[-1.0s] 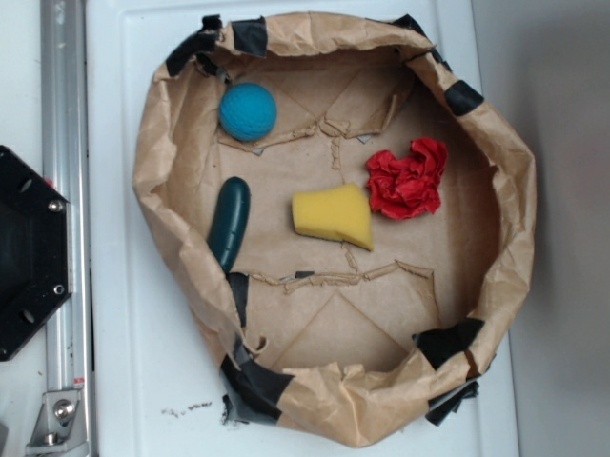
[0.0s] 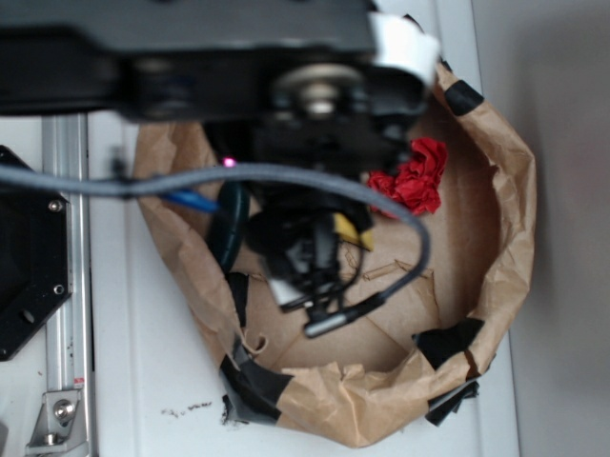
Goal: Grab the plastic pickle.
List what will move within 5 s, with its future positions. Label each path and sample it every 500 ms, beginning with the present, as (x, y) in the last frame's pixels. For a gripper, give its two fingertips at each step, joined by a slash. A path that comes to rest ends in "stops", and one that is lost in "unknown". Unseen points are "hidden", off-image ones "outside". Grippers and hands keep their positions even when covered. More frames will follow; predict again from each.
dark green plastic pickle: (229, 225) (229, 225) (223, 227) (215, 224) (220, 226) (220, 226) (217, 226) hidden hidden hidden hidden
black robot gripper: (250, 173)/(334, 164) (247, 180)/(318, 180) (204, 188)/(267, 195) (198, 192)/(259, 201) (210, 200)/(267, 213) (207, 203)/(264, 218) (193, 206)/(254, 223) (191, 207)/(255, 224) (194, 209)/(259, 227) (194, 221)/(256, 225) (198, 234)/(257, 234)

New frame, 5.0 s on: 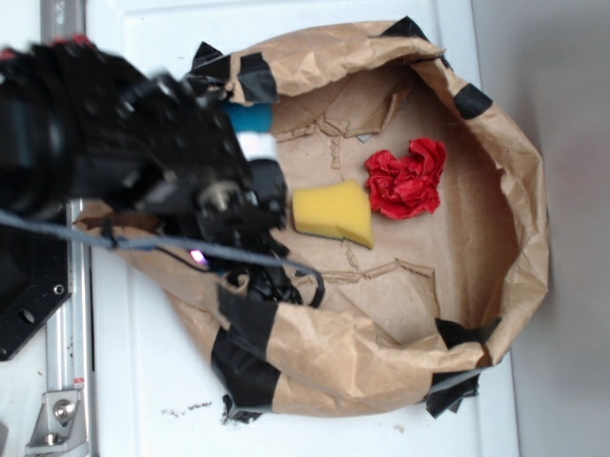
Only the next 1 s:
black robot gripper: (198, 234)/(257, 234) (196, 241)/(256, 253) (189, 243)/(250, 259)

